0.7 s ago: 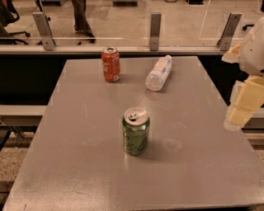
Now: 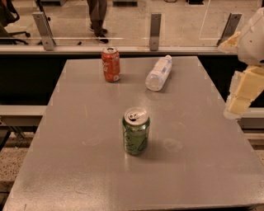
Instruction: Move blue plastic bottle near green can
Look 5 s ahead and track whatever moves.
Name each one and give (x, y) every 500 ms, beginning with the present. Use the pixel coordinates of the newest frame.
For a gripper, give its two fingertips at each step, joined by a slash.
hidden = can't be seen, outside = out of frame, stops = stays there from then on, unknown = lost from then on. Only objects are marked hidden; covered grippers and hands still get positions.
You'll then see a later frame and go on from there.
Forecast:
robot gripper: (219, 48)/(231, 117) (209, 40)/(224, 104) (197, 36)/(214, 94) (183, 36)/(208, 88) (173, 39)/(203, 85) (163, 44)/(199, 84) (153, 49)/(195, 82) (143, 53)/(188, 81) (139, 55)/(184, 79) (140, 58)/(182, 78) (146, 63)/(177, 78)

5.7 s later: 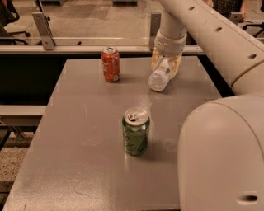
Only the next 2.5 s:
clear plastic bottle with blue label: (163, 73) (166, 73) (170, 77) (174, 86) (175, 96) (176, 107)
robot gripper: (153, 70)/(172, 78) (156, 69)/(174, 79) (160, 73)/(179, 85) (164, 80)/(184, 94) (164, 90)/(185, 106) (165, 100)/(186, 117)

